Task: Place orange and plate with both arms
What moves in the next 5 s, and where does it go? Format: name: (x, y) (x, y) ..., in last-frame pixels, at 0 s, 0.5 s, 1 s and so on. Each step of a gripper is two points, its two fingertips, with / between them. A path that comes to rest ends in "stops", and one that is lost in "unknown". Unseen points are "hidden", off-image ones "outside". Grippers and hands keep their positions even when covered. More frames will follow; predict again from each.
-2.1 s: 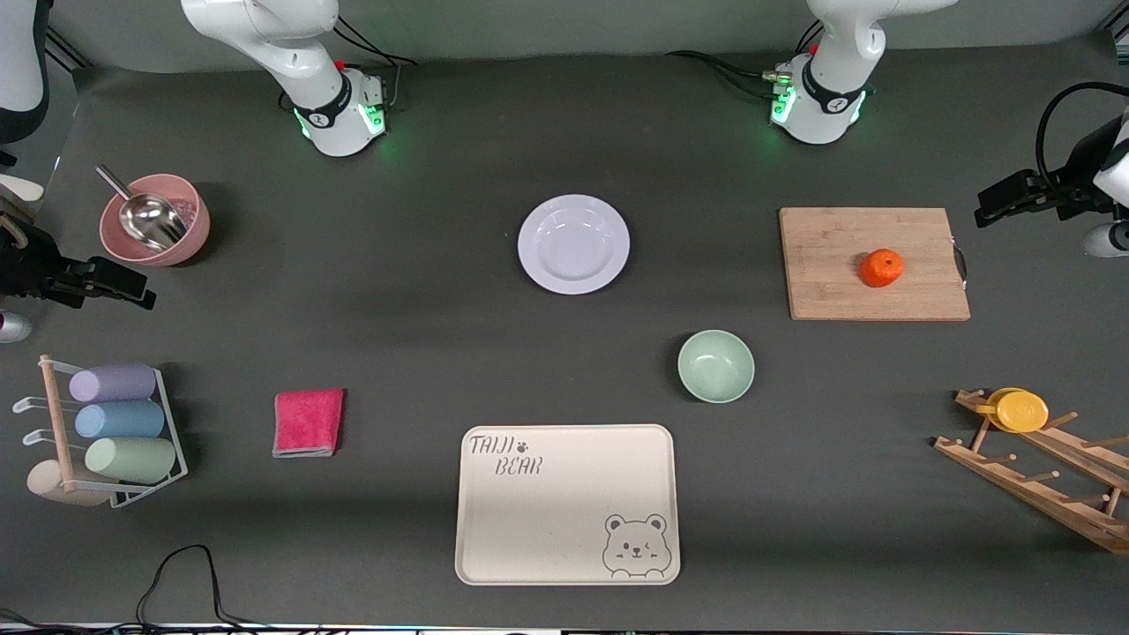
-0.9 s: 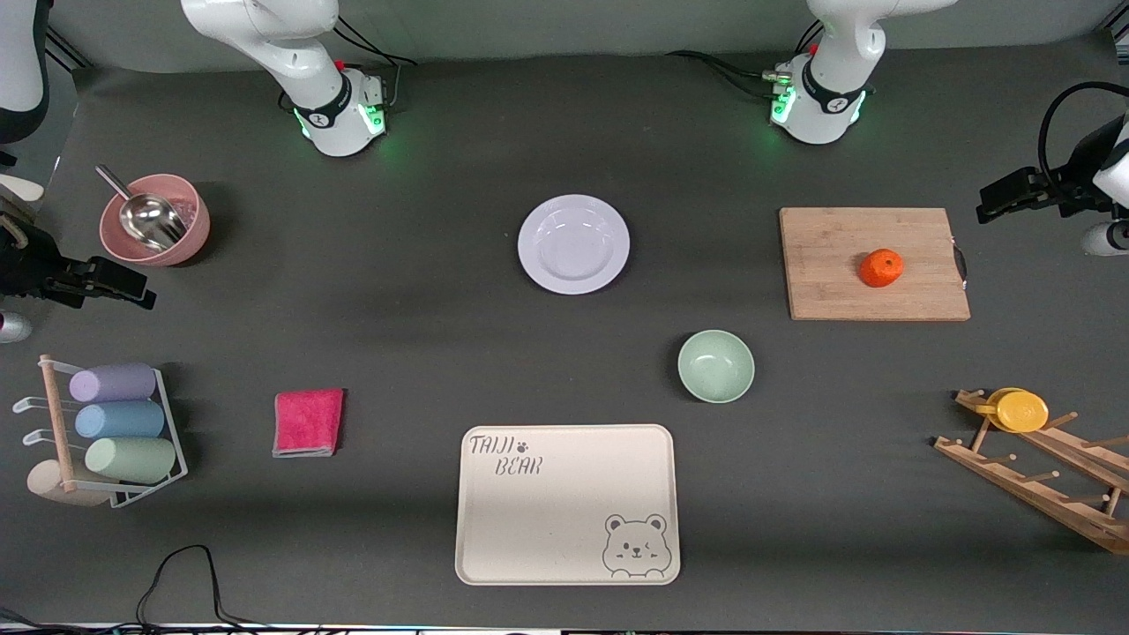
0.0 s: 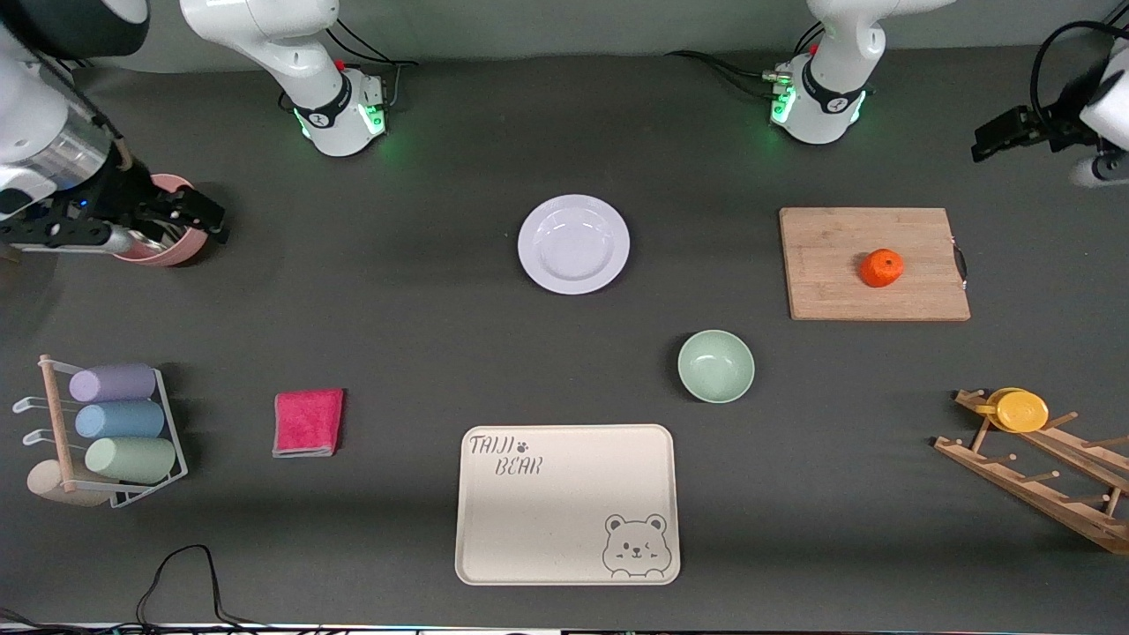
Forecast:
orange: (882, 268) (882, 268) (882, 268) (882, 268) (882, 268) (882, 268) (882, 268) (897, 262) (944, 233) (991, 184) (833, 215)
robot's left gripper: (977, 157)/(1049, 147) (928, 182)/(988, 175) (883, 243)/(933, 237) (885, 265)/(931, 260) (878, 266)/(922, 258) (870, 267)/(913, 259) (864, 270)/(897, 264) (868, 271)/(899, 265) (937, 231)/(978, 227) (973, 175)/(1027, 173) (805, 212)/(852, 205)
robot's right gripper: (163, 237)/(223, 239) (222, 222)/(282, 219) (287, 214)/(332, 210) (348, 233)/(379, 220) (403, 258)/(418, 243) (436, 273)/(446, 255) (451, 271)/(458, 252) (460, 267)/(466, 252) (465, 263)/(469, 253) stops

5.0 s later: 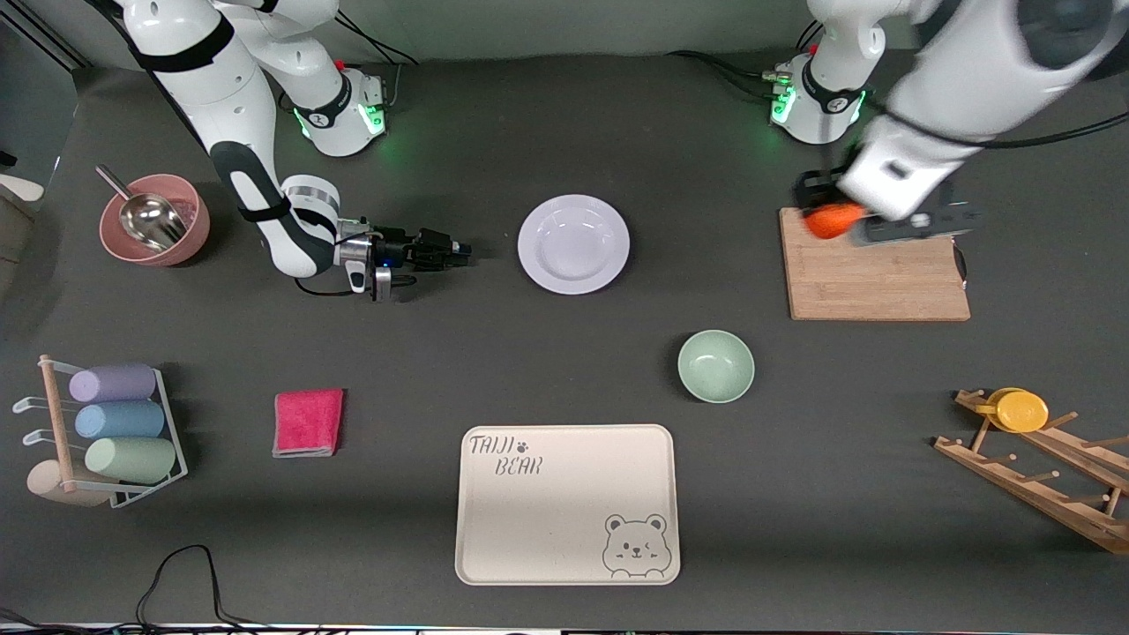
orange: (833, 215) (651, 240) hidden hidden hidden hidden hidden (580, 254) stops
robot's left gripper: (805, 212)/(852, 205) (629, 238)/(668, 228) (574, 255)/(609, 245) (568, 256)/(600, 247) (563, 256)/(593, 246) (558, 258)/(599, 244) (582, 283)/(626, 266) (706, 322)/(759, 304) (848, 328)/(909, 316) (964, 297)/(1035, 288) (996, 254)/(1072, 243)
robot's right gripper: (467, 260)/(471, 251) (468, 259)/(471, 250) (468, 259)/(471, 250) (468, 259)/(471, 250) (468, 259)/(472, 250) (468, 259)/(472, 250) (477, 258)/(480, 250) (498, 257)/(501, 248) (519, 260)/(522, 251) (524, 264)/(528, 255) (530, 259)/(531, 258)

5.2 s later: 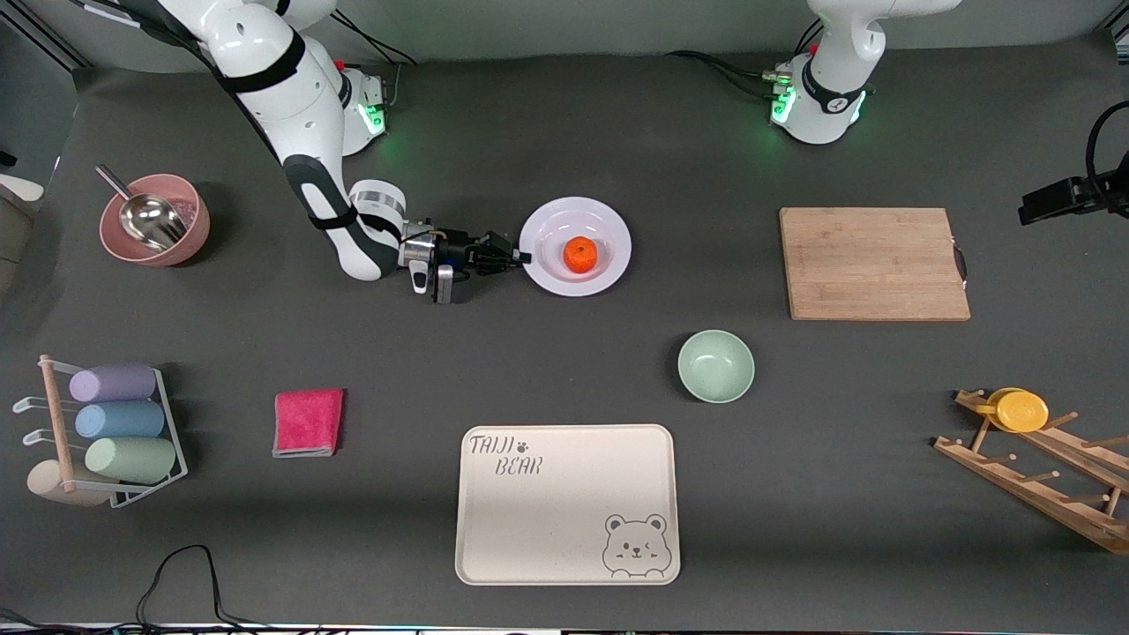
orange: (580, 254) (572, 270) (568, 252) (571, 348) (570, 448) (555, 518) (566, 508) stops
pale lavender plate: (575, 245) (567, 262) (563, 242) (567, 336) (566, 435) (551, 507) (563, 496) stops
robot's left gripper: (1022, 219)/(1103, 208) (1001, 231)/(1079, 222) (991, 242)/(1067, 234) (988, 246)/(1063, 237) (986, 247)/(1061, 238) (985, 247)/(1060, 239) (988, 247)/(1063, 239) (989, 250)/(1064, 243) (987, 251)/(1062, 243) (992, 249)/(1065, 237) (984, 229)/(1056, 219)
robot's right gripper: (530, 260)/(531, 259) (520, 274)/(520, 273) (508, 257)/(508, 256) (497, 334)/(497, 333) (504, 447)/(504, 447) (488, 515)/(488, 515) (507, 500)/(508, 500) (509, 498)/(509, 498) (505, 499)/(509, 498) (481, 501)/(490, 498) (411, 468)/(426, 469)

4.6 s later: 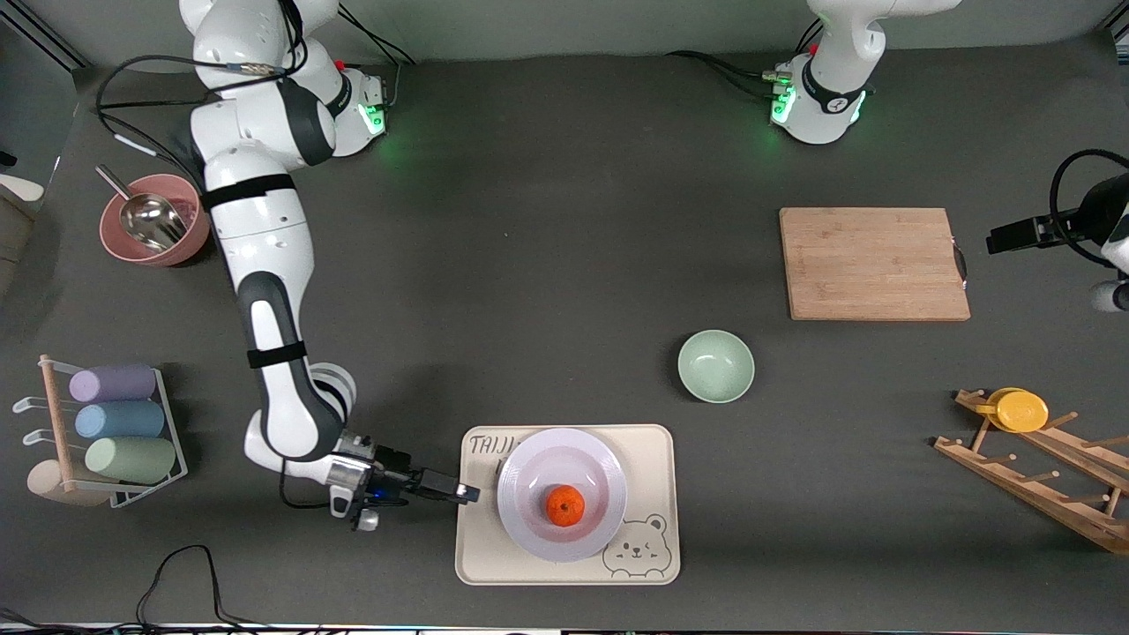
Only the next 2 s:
robot's left gripper: (993, 246)/(1066, 234) (978, 223)/(1049, 213) (976, 219)/(1048, 209) (988, 212)/(1062, 202) (1002, 209)/(1078, 198)
robot's right gripper: (467, 499)/(477, 496) (383, 448)/(401, 449) (219, 340)/(263, 332) (109, 286)/(172, 282) (81, 282)/(148, 279)

